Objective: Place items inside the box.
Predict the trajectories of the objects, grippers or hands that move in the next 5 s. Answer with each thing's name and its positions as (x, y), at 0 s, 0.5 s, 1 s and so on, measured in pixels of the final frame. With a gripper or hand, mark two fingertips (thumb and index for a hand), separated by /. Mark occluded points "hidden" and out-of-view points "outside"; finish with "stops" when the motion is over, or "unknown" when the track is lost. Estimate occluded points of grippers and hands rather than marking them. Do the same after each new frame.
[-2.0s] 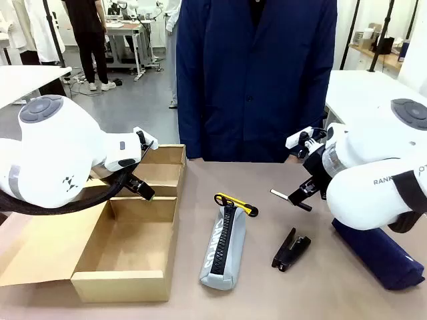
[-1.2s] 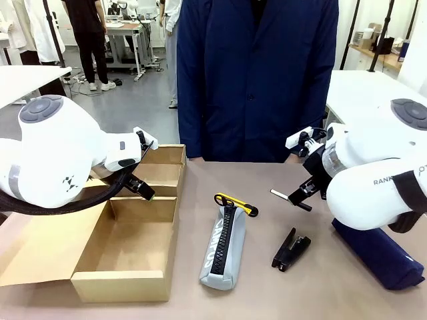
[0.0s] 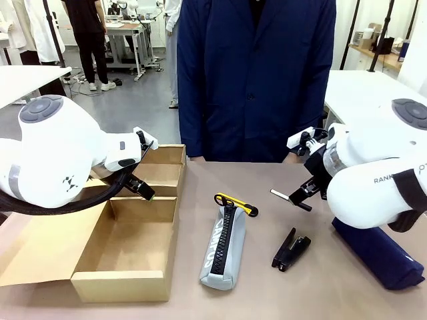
black stapler: (291, 251) (291, 251) (291, 251) (291, 251) (291, 251) (291, 251) (291, 251) (291, 251) (298, 213) (214, 137) (151, 155)
hand on the left: (204, 169)/(198, 177) (204, 169)/(198, 177) (204, 169)/(197, 177) (204, 169)/(197, 177) (204, 169)/(198, 177) (224, 171)/(217, 179) (272, 176)/(266, 184) (286, 253)/(299, 261) (282, 232)/(301, 227) (230, 129)/(222, 149) (154, 156)/(138, 163)
hand on the right: (282, 167)/(287, 176) (282, 166)/(287, 176) (282, 166)/(286, 175) (282, 166)/(286, 175) (282, 166)/(287, 175) (285, 166)/(289, 175) (289, 166)/(294, 175) (294, 165)/(298, 173) (294, 165)/(298, 174) (286, 167)/(290, 177) (279, 167)/(284, 176)
robot's left gripper: (151, 197)/(129, 182) (132, 156)/(109, 147) (16, 143)/(8, 151) outside outside stops
robot's right gripper: (315, 186)/(292, 201) (342, 160)/(314, 163) outside outside outside outside outside/(406, 161) outside outside outside (382, 215)/(345, 206)

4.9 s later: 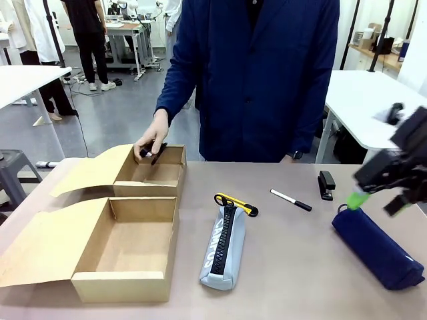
black stapler: (153, 151) (141, 171) stops
gray zippered pencil case: (223, 246) (223, 246) (223, 246) (223, 246) (223, 246) (223, 246) (223, 246) (224, 246) (225, 247) (225, 252) (228, 268)
hand on the left: (155, 153)/(139, 160) (149, 169)/(134, 174) (191, 125)/(184, 135) outside outside outside outside (202, 165)/(195, 173) outside outside outside
robot's right gripper: (391, 212)/(354, 203) (404, 208)/(367, 199) (300, 230)/(250, 229) (238, 222)/(197, 218) (246, 214)/(207, 212) (245, 235)/(210, 233) (240, 247)/(212, 245) (236, 248)/(215, 247) (229, 247)/(225, 247) (231, 248)/(229, 248) (234, 262)/(231, 261)

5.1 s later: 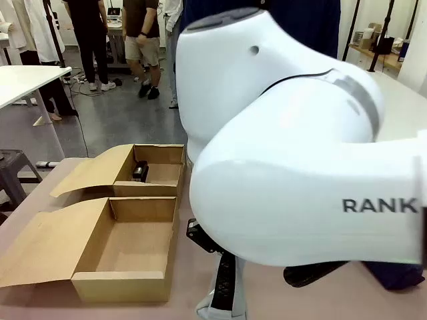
gray zippered pencil case: (228, 271) (183, 221) (139, 227) (107, 229) (109, 229) (119, 242) (124, 245) stops
hand on the right: outside outside outside (274, 165)/(279, 174) (270, 164)/(275, 173) outside outside outside outside (271, 176)/(280, 186) (283, 194)/(292, 207)
robot's right gripper: (234, 261)/(231, 261) (180, 209)/(178, 209) (107, 227)/(105, 228) (108, 226)/(106, 227) (113, 229)/(111, 229) (124, 245)/(122, 245) (139, 241)/(112, 245) (143, 238)/(105, 242) (147, 231)/(108, 234) (145, 236)/(105, 238) (196, 206)/(147, 203)

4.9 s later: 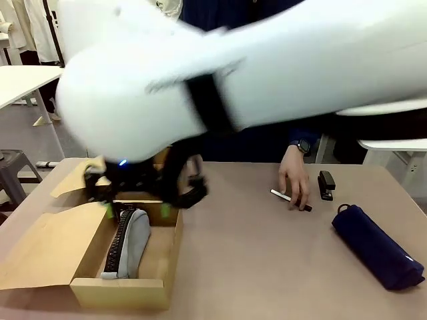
white pen with black cap: (291, 200) (292, 200) (281, 182) (260, 172) (225, 173) (191, 174) (179, 176) stops
hand on the left: outside outside outside (202, 162)/(195, 168) (188, 164)/(178, 173) (173, 167)/(162, 177) (175, 156)/(154, 163) (196, 131)/(189, 136) outside outside outside
hand on the right: (283, 193)/(292, 208) (285, 199)/(293, 201) (270, 175)/(281, 191) (264, 161)/(275, 182) (269, 161)/(279, 177) (274, 162)/(282, 172) (279, 164)/(284, 172) (272, 165)/(277, 173) (269, 164)/(274, 173) (270, 164)/(276, 172) (275, 167)/(286, 175)
robot's right gripper: (171, 212)/(122, 212) (229, 208)/(179, 204) (285, 145)/(236, 125) (420, 161)/(390, 110) outside outside outside outside outside outside/(383, 222) outside/(379, 207)

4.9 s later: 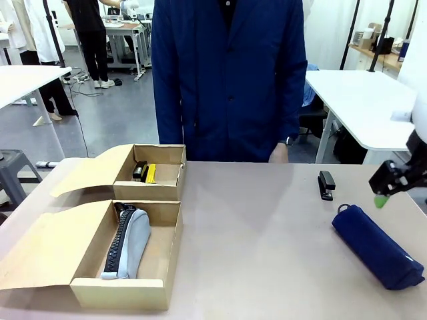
navy blue pencil case: (378, 248) (378, 248) (378, 248) (378, 248) (360, 206) (296, 170) (233, 134) (176, 145) (159, 165) (161, 166) (164, 167)
hand on the left: outside outside (199, 165)/(193, 173) (202, 164)/(195, 172) (202, 159)/(196, 165) (213, 142)/(206, 154) (225, 125)/(216, 143) (169, 133)/(156, 137) (155, 156)/(142, 158) (157, 160)/(145, 164) (158, 165)/(147, 170)
hand on the right: (269, 163)/(276, 171) (299, 184)/(326, 191) (330, 205)/(377, 211) (354, 225)/(382, 231) (352, 183)/(365, 180) (299, 154)/(309, 157) (246, 124)/(253, 135) (262, 149)/(268, 155) (282, 164)/(288, 172) stops
robot's right gripper: outside/(379, 204) (410, 184)/(368, 186) outside outside outside outside (370, 180)/(332, 176) (367, 173)/(330, 170) (355, 169)/(324, 165) (340, 182)/(312, 177) (336, 187)/(310, 183)

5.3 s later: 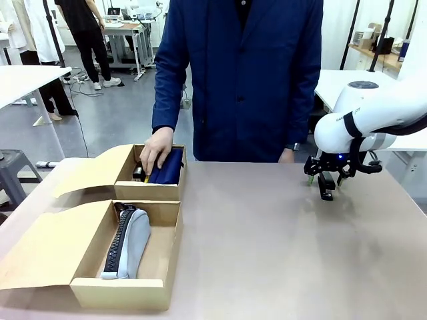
small black stapler: (326, 185) (326, 186) (328, 185) (338, 187) (358, 194) (367, 197) (316, 200) (245, 208) (255, 206) (336, 199) (358, 210)
cardboard box with lid: (128, 172) (128, 172) (128, 172) (128, 172) (128, 172) (128, 172) (128, 172) (131, 166) (141, 160) (150, 166) (150, 170)
hand on the left: (159, 167)/(149, 174) (174, 149)/(165, 154) (187, 142)/(181, 145) outside outside outside outside (117, 118)/(124, 130) (134, 102)/(130, 117) (170, 121)/(160, 126) (182, 139)/(175, 139)
hand on the right: (279, 164)/(284, 173) (276, 164)/(281, 173) (272, 164)/(277, 172) (268, 163)/(274, 171) (266, 162)/(272, 169) (254, 150)/(258, 157) (171, 147)/(168, 164) (98, 146)/(89, 174) (119, 134)/(104, 159) (159, 149)/(149, 164) (173, 167)/(175, 179)
robot's right gripper: (338, 185)/(311, 182) (324, 184)/(321, 184) (329, 183)/(319, 182) (345, 181)/(334, 180) (370, 192)/(359, 190) (371, 194)/(357, 192) (311, 189)/(302, 190) (240, 200)/(225, 200) (253, 188)/(238, 183) (356, 201)/(340, 195) (341, 202)/(325, 197)

